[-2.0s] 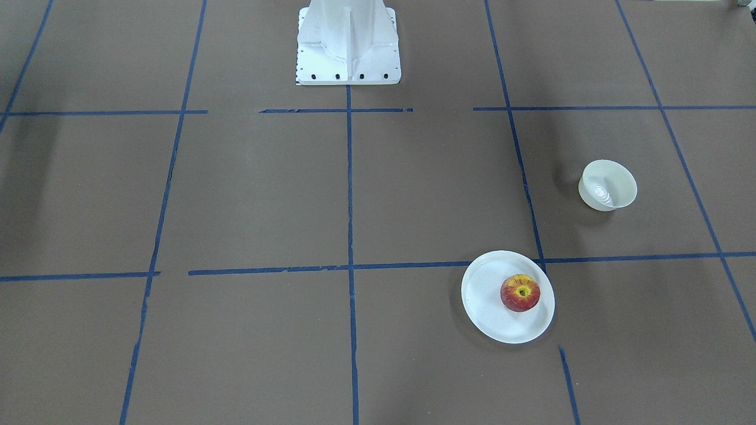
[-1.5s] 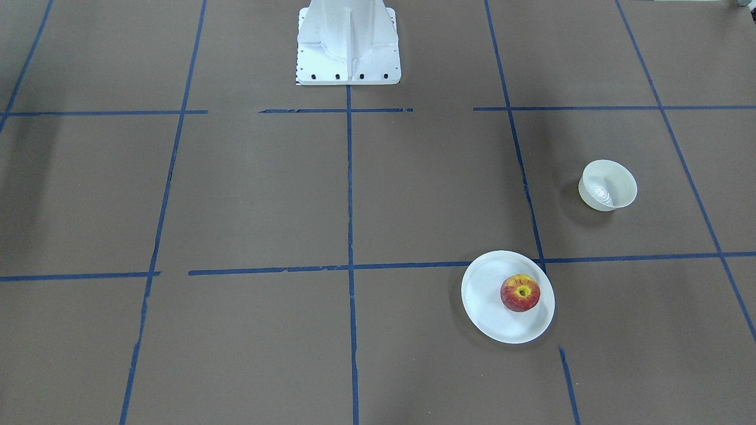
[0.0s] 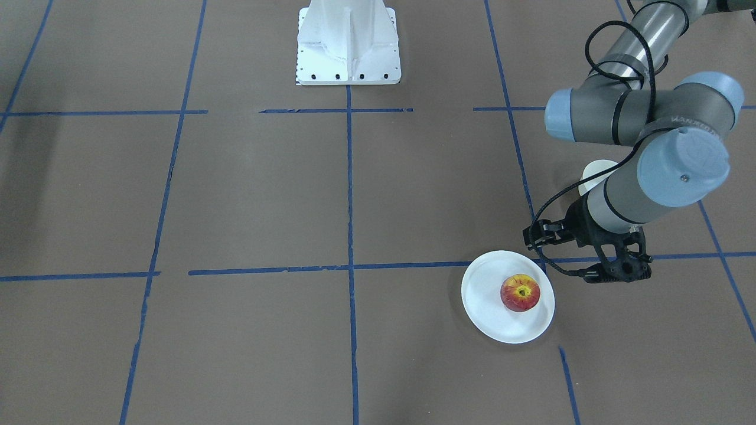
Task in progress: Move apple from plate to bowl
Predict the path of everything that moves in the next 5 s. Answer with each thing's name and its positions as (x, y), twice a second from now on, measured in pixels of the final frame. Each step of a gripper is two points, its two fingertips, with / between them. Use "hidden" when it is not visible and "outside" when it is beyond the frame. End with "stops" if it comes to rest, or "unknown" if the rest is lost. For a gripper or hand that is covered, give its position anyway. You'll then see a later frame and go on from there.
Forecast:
red apple: (520, 293) (520, 293) (520, 293) (520, 293) (531, 296) (567, 261) (612, 205) (620, 188) (617, 181) (613, 184) (610, 188)
robot's left gripper: (576, 242)/(531, 244) (546, 280)/(503, 283) (539, 287)/(497, 290) (536, 290)/(495, 293) (530, 292)/(498, 294) (566, 272)/(533, 274) (614, 209)/(582, 209) (637, 180)/(607, 181) (623, 184)/(596, 185) (629, 182)/(593, 184) (623, 175)/(586, 174)

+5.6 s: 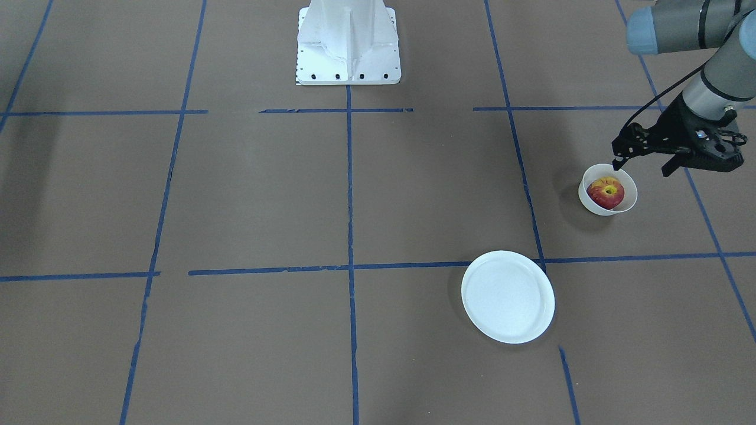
robot's left gripper: (661, 174)/(615, 168) (740, 171)/(688, 161) outside/(755, 142) outside outside outside stops

